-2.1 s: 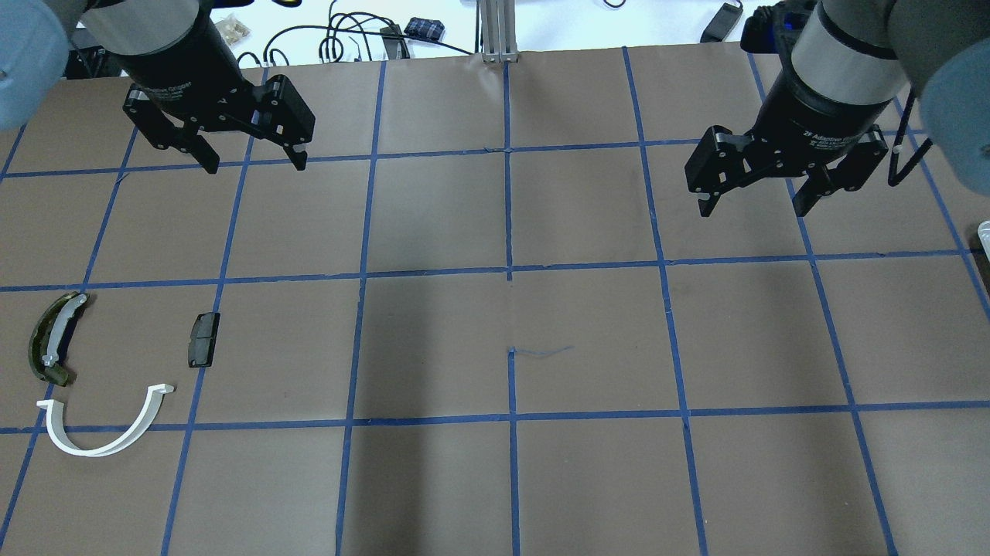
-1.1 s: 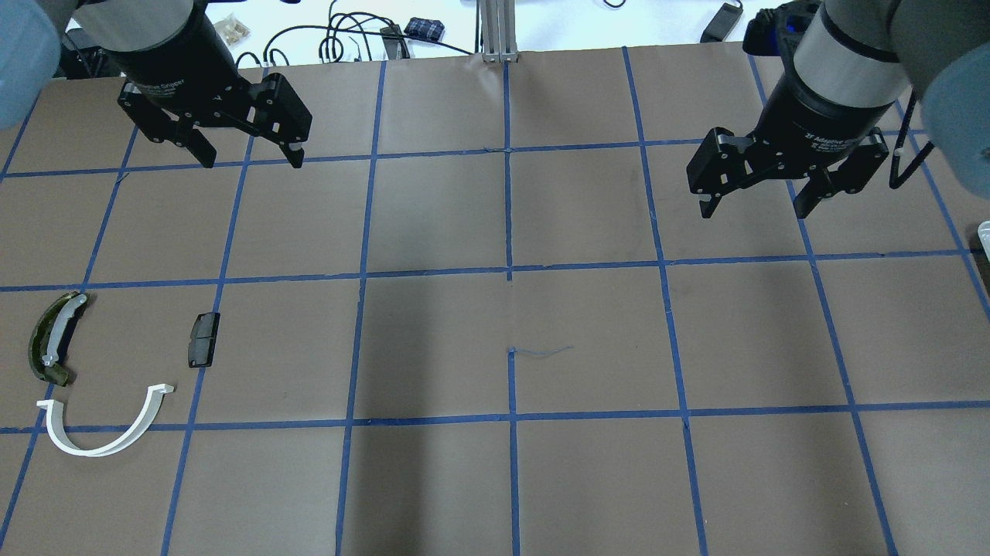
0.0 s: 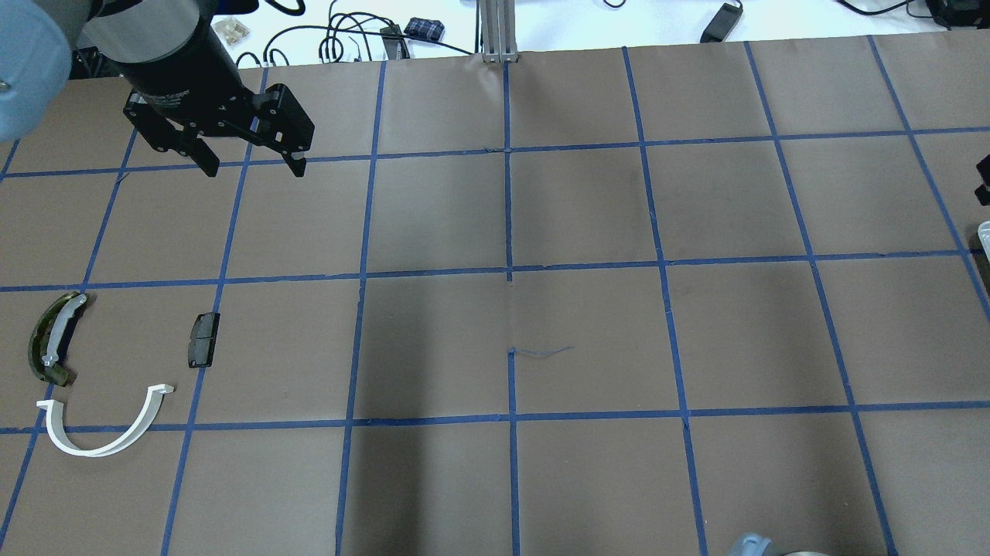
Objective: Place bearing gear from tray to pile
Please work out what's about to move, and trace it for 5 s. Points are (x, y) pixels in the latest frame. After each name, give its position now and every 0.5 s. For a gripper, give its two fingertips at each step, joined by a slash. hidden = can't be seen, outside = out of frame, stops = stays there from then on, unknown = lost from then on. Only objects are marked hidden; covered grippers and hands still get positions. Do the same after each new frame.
small black bearing gear: hidden hidden hidden hidden hidden hidden hidden hidden hidden (611, 219) (538, 285)
robot's right gripper: (988, 192)/outside outside outside outside outside outside outside outside (809, 181)/(824, 179) (599, 226)/(615, 226) (518, 301)/(533, 302)

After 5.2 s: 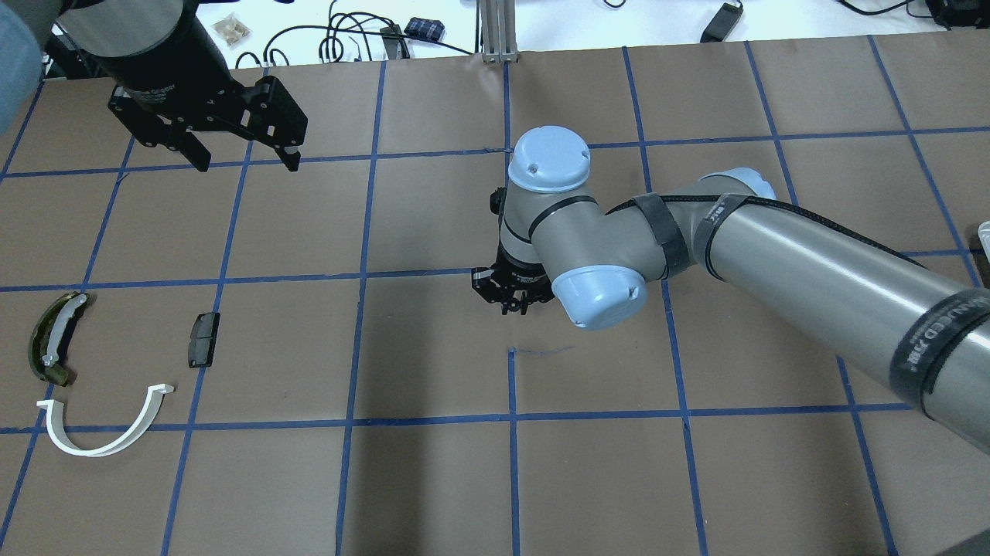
robot's left gripper: (211, 165)/(294, 164) (211, 165)/(293, 164) (210, 161)/(292, 160) (217, 166)/(298, 166) (299, 197)/(374, 194) (401, 225)/(466, 226) (440, 268)/(501, 271) (467, 291)/(525, 288) (477, 308)/(533, 304) (471, 314)/(517, 310) (470, 318)/(506, 314)
robot's right gripper: (511, 311)/(526, 311) (504, 320)/(518, 320) (488, 297)/(538, 296) (597, 226)/(658, 226) (812, 198)/(879, 197) (977, 222)/outside outside outside outside outside outside

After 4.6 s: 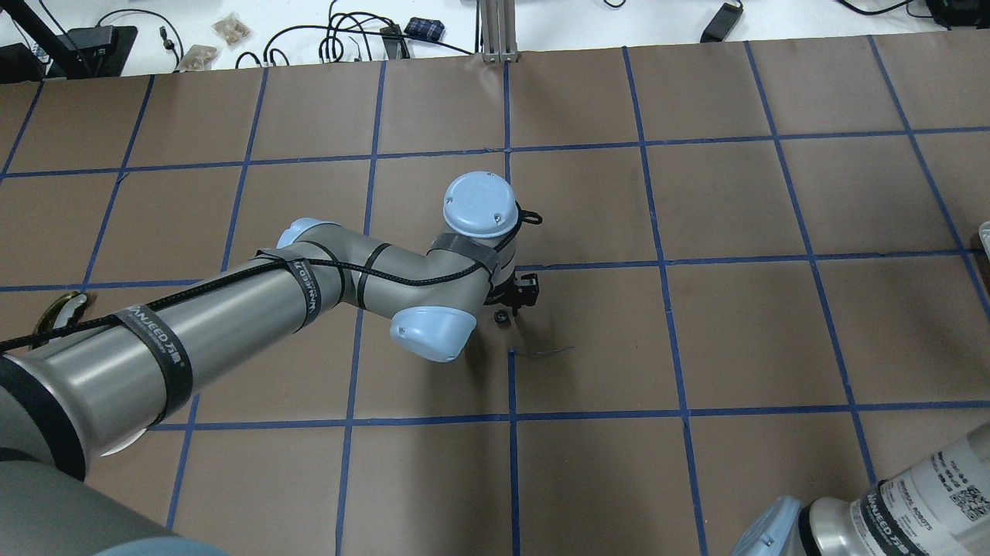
small black bearing gear: (501, 317) (497, 316) (492, 310) (444, 289) (322, 273) (208, 281) (142, 304) (136, 321) stops
small black bearing gear: hidden hidden hidden (879, 186) (686, 187) (551, 243) (502, 300) (500, 311) stops
robot's left gripper: (468, 314)/(513, 310) (471, 318)/(508, 314) (487, 312)/(501, 310) (456, 292)/(470, 291) (317, 270)/(331, 270) (197, 276)/(211, 277) (133, 304)/(147, 305) (127, 313)/(146, 313) (123, 282)/(174, 281) (232, 250)/(285, 242) (389, 263)/(439, 251)
robot's right gripper: outside outside outside (880, 183)/(895, 183) (683, 182)/(699, 183) (522, 247)/(537, 250) (500, 309)/(514, 312) (499, 317)/(514, 320) (483, 307)/(522, 315) (555, 230)/(614, 240) (690, 175)/(772, 177)

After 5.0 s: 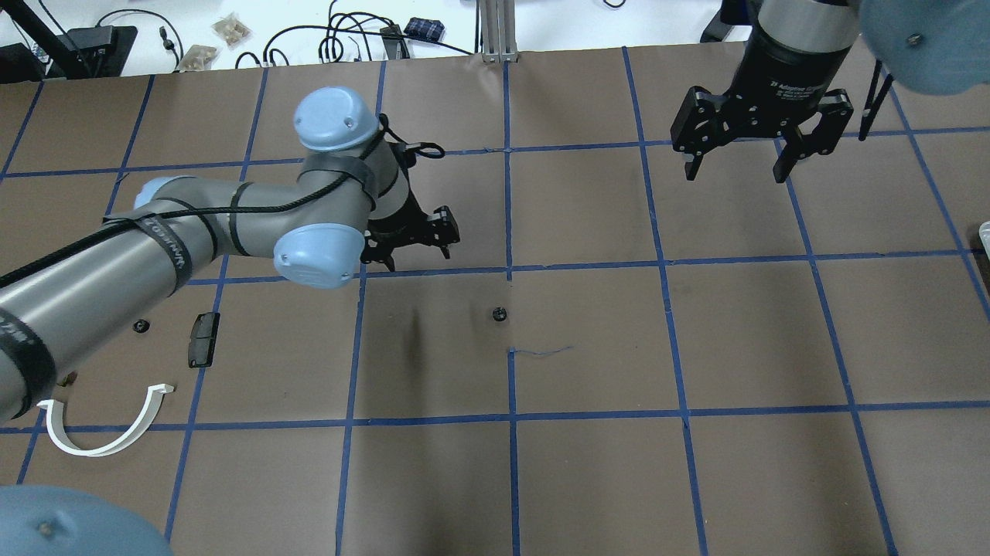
small black bearing gear: (500, 314) (500, 314) (498, 314) (489, 308) (450, 284) (334, 262) (180, 279) (139, 314) (150, 326) stops
robot's left gripper: (395, 266)/(445, 254) (465, 297)/(517, 289) (473, 312)/(517, 304) (488, 312)/(505, 310) (473, 293)/(490, 291) (331, 257)/(349, 257) (167, 277)/(184, 279) (135, 310)/(151, 312) (141, 318)/(157, 320) (123, 291)/(165, 297) (181, 182)/(238, 181)
robot's right gripper: (692, 175)/(775, 177) (705, 181)/(790, 182) (701, 193)/(784, 193) (703, 184)/(787, 184) stops

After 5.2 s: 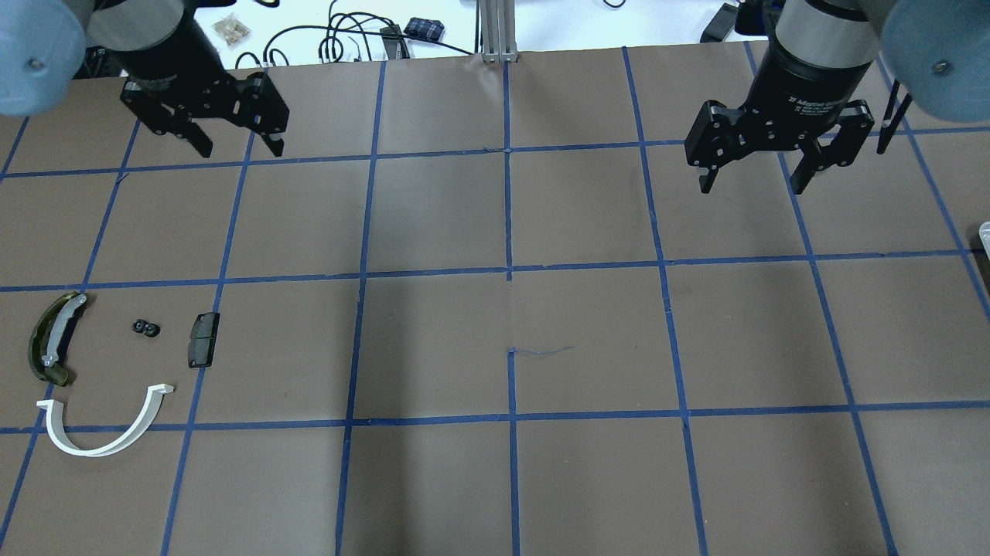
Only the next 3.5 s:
robot's left gripper: (215, 151)/(280, 150) (277, 167)/(354, 167) (238, 183)/(312, 173) (218, 203)/(292, 192) (219, 203)/(294, 191) (217, 200)/(293, 187) (214, 198)/(290, 185) (218, 192)/(293, 178)

